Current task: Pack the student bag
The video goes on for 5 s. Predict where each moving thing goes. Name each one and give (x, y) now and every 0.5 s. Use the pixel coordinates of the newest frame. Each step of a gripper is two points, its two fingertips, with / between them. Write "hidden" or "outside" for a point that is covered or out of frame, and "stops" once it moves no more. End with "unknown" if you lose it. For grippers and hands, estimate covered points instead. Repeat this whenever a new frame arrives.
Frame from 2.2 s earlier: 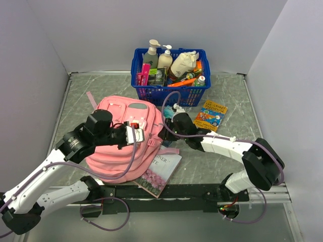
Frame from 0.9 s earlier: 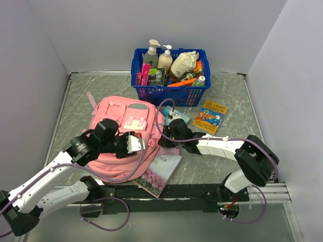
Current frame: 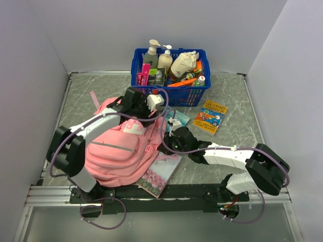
pink backpack: (123, 142) (124, 142) (125, 142) (124, 141) (119, 137) (119, 135) (120, 134) (119, 134) (119, 135) stops
robot's left gripper: (148, 112)/(154, 122) (152, 122)/(157, 129) (152, 123)/(152, 123) (150, 118)/(150, 118) (146, 117)/(146, 117) (143, 110)/(143, 110) (141, 106)/(141, 106) (143, 108)/(143, 108) (143, 109)/(143, 109) (145, 109)/(145, 109) (146, 103)/(146, 103)
robot's right gripper: (158, 148)/(159, 148) (158, 148)/(159, 148) (158, 147)/(158, 147) (157, 145)/(157, 144) (149, 147)/(150, 146) (152, 167)/(154, 164) (149, 142)/(154, 138) (146, 142)/(150, 137) (146, 142)/(150, 137) (144, 146)/(148, 141) (154, 144)/(158, 140)

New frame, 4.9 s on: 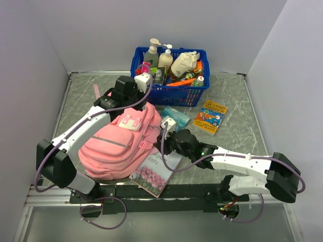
robot's left gripper: (146, 103)/(146, 103) (139, 123)/(144, 126) (139, 123)/(146, 129) (138, 121)/(138, 121) (136, 113)/(136, 113) (136, 113)/(136, 113) (136, 112)/(136, 112) stops
robot's right gripper: (154, 144)/(158, 139) (153, 148)/(156, 144) (155, 150)/(159, 146) (154, 149)/(158, 145) (153, 148)/(156, 143) (151, 146)/(155, 142) (150, 147)/(154, 143) (150, 147)/(158, 139) (148, 144)/(154, 136) (148, 146)/(153, 139) (151, 143)/(154, 138)

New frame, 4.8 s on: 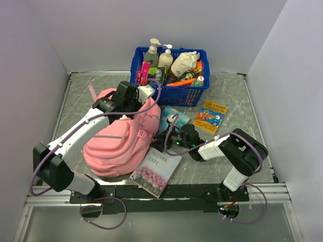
pink backpack: (121, 133) (121, 133) (121, 133) (121, 133) (122, 134) (122, 134) (122, 133) (121, 131) (119, 126) (118, 126) (111, 131)
robot's left gripper: (135, 110)/(135, 110) (135, 110)/(135, 110) (135, 109)/(135, 109) (137, 110)/(137, 110) (141, 111)/(142, 111) (126, 108)/(134, 119) (122, 136)/(127, 150) (124, 137)/(129, 151) (117, 139)/(117, 140) (117, 129)/(117, 130) (112, 130)/(113, 130)
robot's right gripper: (150, 144)/(156, 137) (151, 145)/(152, 143) (152, 144)/(153, 143) (151, 152)/(152, 151) (139, 170)/(139, 170) (146, 164)/(155, 154) (150, 156)/(161, 149) (150, 156)/(161, 149) (150, 156)/(161, 149) (144, 142)/(154, 136) (134, 131)/(142, 129)

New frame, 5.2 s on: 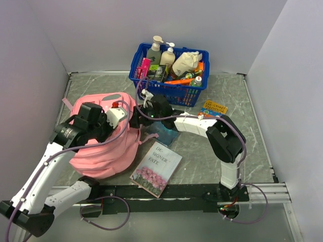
pink backpack: (105, 135) (111, 135) (114, 132) (115, 131) (115, 131) (115, 131) (116, 131) (120, 131) (123, 132) (125, 133) (127, 134)
robot's left gripper: (111, 134)/(111, 134) (115, 135)/(115, 135) (118, 130)/(118, 130) (118, 127)/(118, 127) (118, 127)/(118, 127) (119, 126)/(119, 126) (120, 125)/(120, 125) (127, 126)/(127, 126) (133, 127)/(133, 127) (134, 120)/(134, 120) (126, 108)/(138, 118)
robot's right gripper: (128, 125)/(137, 122) (149, 145)/(158, 137) (148, 146)/(154, 138) (146, 146)/(153, 136) (144, 143)/(148, 136) (147, 142)/(147, 142) (146, 145)/(146, 145) (143, 156)/(143, 156) (128, 164)/(128, 164) (119, 166)/(119, 166) (139, 161)/(139, 161)

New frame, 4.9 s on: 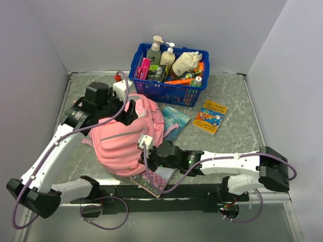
pink backpack: (127, 134) (127, 135) (127, 134) (125, 132) (119, 135) (110, 137) (111, 131) (114, 128) (116, 127) (117, 128) (119, 128)
robot's left gripper: (126, 108)/(138, 117) (118, 130)/(124, 147) (116, 135)/(119, 153) (114, 144)/(114, 144) (108, 135)/(108, 136) (113, 139)/(113, 139) (123, 133)/(123, 133) (124, 128)/(124, 128) (124, 124)/(124, 124) stops
robot's right gripper: (138, 161)/(138, 161) (145, 164)/(145, 164) (146, 162)/(146, 162) (147, 160)/(147, 160) (142, 154)/(142, 154) (138, 129)/(141, 127) (147, 142)/(155, 134) (144, 144)/(152, 136) (144, 143)/(152, 136) (147, 141)/(147, 140) (145, 145)/(145, 145)

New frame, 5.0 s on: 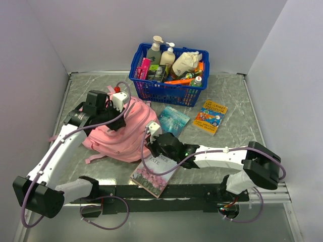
pink backpack: (119, 128) (123, 126) (128, 125) (130, 123) (125, 124) (115, 126) (115, 127) (117, 129) stops
robot's left gripper: (126, 124)/(126, 124) (132, 122)/(132, 122) (134, 117)/(134, 117) (136, 113)/(136, 113) (136, 113)/(136, 113) (122, 123)/(122, 123) stops
robot's right gripper: (146, 145)/(146, 145) (142, 151)/(142, 151) (137, 153)/(137, 153) (125, 152)/(125, 152) (111, 153)/(112, 151) (140, 149)/(153, 138) (176, 164)/(188, 163) (177, 161)/(179, 161) (174, 160)/(180, 160) (176, 162)/(181, 163) (176, 161)/(178, 162)

